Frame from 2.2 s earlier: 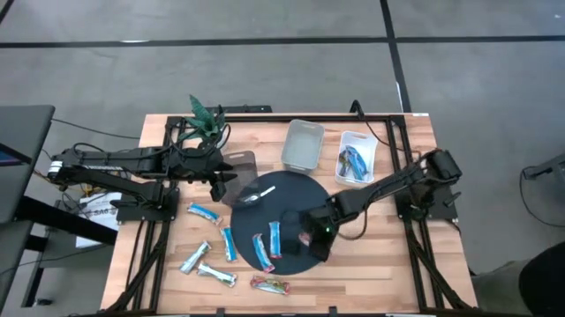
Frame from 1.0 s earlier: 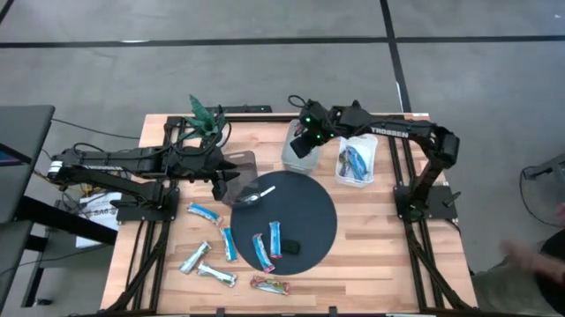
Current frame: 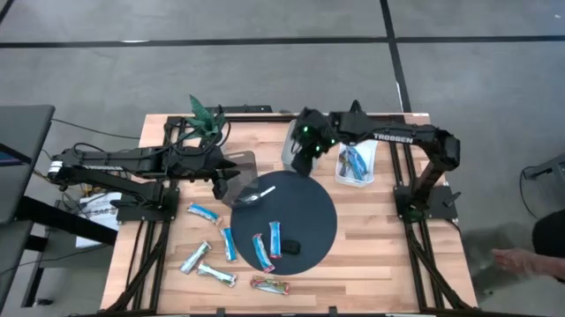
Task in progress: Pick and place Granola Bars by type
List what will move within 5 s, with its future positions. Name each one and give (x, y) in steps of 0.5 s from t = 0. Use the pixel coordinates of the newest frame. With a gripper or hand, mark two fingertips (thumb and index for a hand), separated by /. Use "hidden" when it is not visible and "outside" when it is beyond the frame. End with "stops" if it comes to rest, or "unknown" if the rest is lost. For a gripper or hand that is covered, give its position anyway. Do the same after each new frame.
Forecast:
blue and red granola bar: (262, 253) (262, 253) (262, 253) (262, 253) (262, 253) (262, 253) (263, 250) (270, 230) (276, 210) (289, 142) (294, 135)
human hand: (503, 251)/(492, 253) (489, 183)/(485, 190) outside outside outside outside outside outside outside outside outside
robot's left gripper: (237, 165)/(240, 172) (237, 166)/(240, 172) (238, 175)/(240, 182) (236, 216)/(234, 224) (248, 248)/(245, 257) (260, 238)/(255, 246) (263, 242)/(257, 251) (262, 247)/(261, 249) (270, 222)/(270, 222) (285, 132)/(285, 132) (291, 140)/(291, 140)
robot's right gripper: (293, 165)/(298, 156) (294, 220)/(294, 209) (317, 258)/(315, 244) (306, 277)/(305, 263) (308, 260)/(307, 245) (311, 243)/(312, 228) (314, 242)/(315, 227) (318, 233)/(319, 220) (326, 220)/(327, 210) (329, 212)/(331, 203) (324, 199)/(326, 192)

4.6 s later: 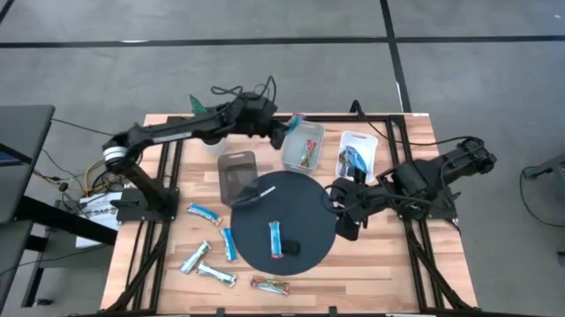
blue and red granola bar: (291, 127) (295, 138) (297, 151) (300, 158) stops
robot's left gripper: (289, 129)/(289, 129) (292, 138)/(292, 138) (293, 136)/(296, 140) (282, 166)/(283, 170) (267, 191)/(272, 195) (267, 214)/(274, 218) (267, 223)/(273, 226) (270, 226)/(276, 229) (272, 226)/(275, 227) (267, 226)/(278, 232) (272, 234)/(284, 240)
robot's right gripper: (328, 210)/(330, 201) (323, 197)/(326, 190) (321, 195)/(324, 187) (330, 194)/(333, 186) (338, 195)/(340, 187) stops

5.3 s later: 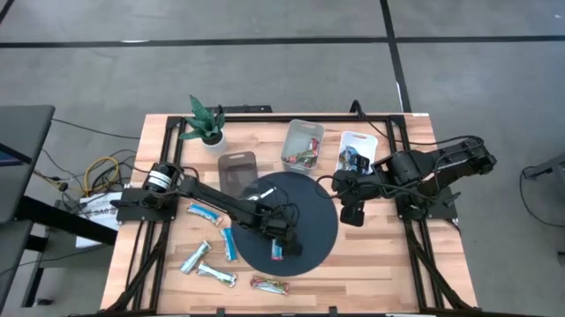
blue and red granola bar: (277, 241) (278, 232) (282, 190) (293, 143) (298, 134) (301, 145) stops
robot's left gripper: (273, 235)/(283, 241) (280, 236)/(282, 237) (283, 181)/(285, 182) (298, 133)/(300, 134) (296, 126)/(302, 130) (301, 156)/(306, 165) (279, 230)/(276, 244) (263, 249)/(258, 262) (262, 269)/(257, 282) (264, 275)/(260, 288) (270, 278)/(266, 289)
robot's right gripper: (337, 197)/(338, 189) (337, 196)/(338, 188) (346, 194)/(347, 186) (353, 188)/(354, 180) (352, 188)/(354, 180) (353, 188)/(354, 180) (354, 189)/(354, 181) (355, 221)/(352, 213) (354, 227)/(350, 218) (350, 227)/(346, 218) (349, 225)/(345, 216)

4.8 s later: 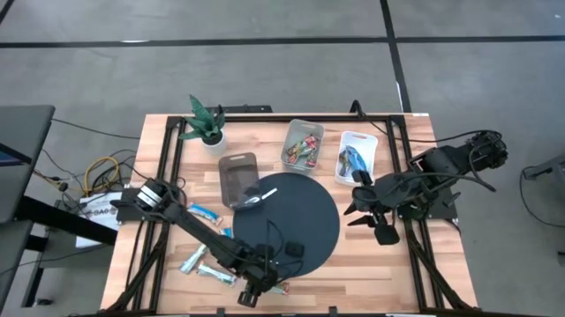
red and green granola bar: (269, 285) (270, 285) (276, 253) (282, 172) (296, 131) (298, 139) (294, 143) stops
robot's left gripper: (269, 278)/(265, 290) (269, 280)/(267, 285) (269, 265)/(269, 265) (280, 155)/(280, 155) (292, 134)/(292, 134) (294, 133)/(297, 135) (287, 147)/(292, 152) (241, 201)/(243, 210) (205, 206)/(205, 214) (202, 213)/(202, 221) (204, 211)/(203, 218)
robot's right gripper: (349, 225)/(345, 216) (349, 225)/(345, 216) (351, 224)/(347, 215) (350, 224)/(347, 215) (345, 216)/(343, 207) (343, 212)/(341, 203) stops

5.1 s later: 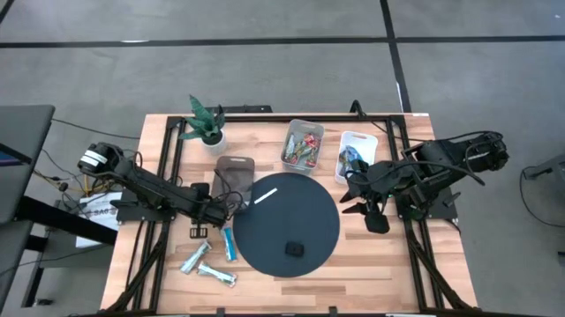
robot's left gripper: (204, 212)/(204, 216) (214, 214)/(214, 214) (224, 178)/(224, 178) (225, 162)/(225, 162) (222, 199)/(226, 204) (194, 230)/(200, 236) (188, 252)/(194, 258) (191, 252)/(197, 259) (193, 253)/(196, 257) (204, 249)/(204, 249) (215, 207)/(215, 207)

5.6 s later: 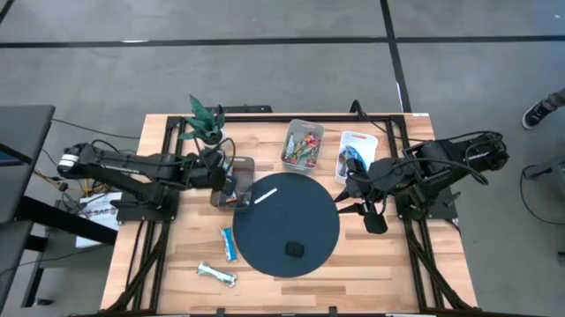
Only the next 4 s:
silver-blue granola bar: (230, 179) (244, 181) stops
blue granola bar: (229, 244) (229, 244) (229, 244) (229, 244) (229, 244) (230, 245) (232, 244) (230, 214) (225, 175)
robot's left gripper: (226, 171)/(227, 171) (227, 166)/(234, 170) (232, 210)/(234, 219) (222, 234)/(229, 238) (222, 241)/(230, 244) (221, 241)/(232, 243) (228, 240)/(231, 240) (231, 230)/(231, 230) (222, 173)/(222, 173)

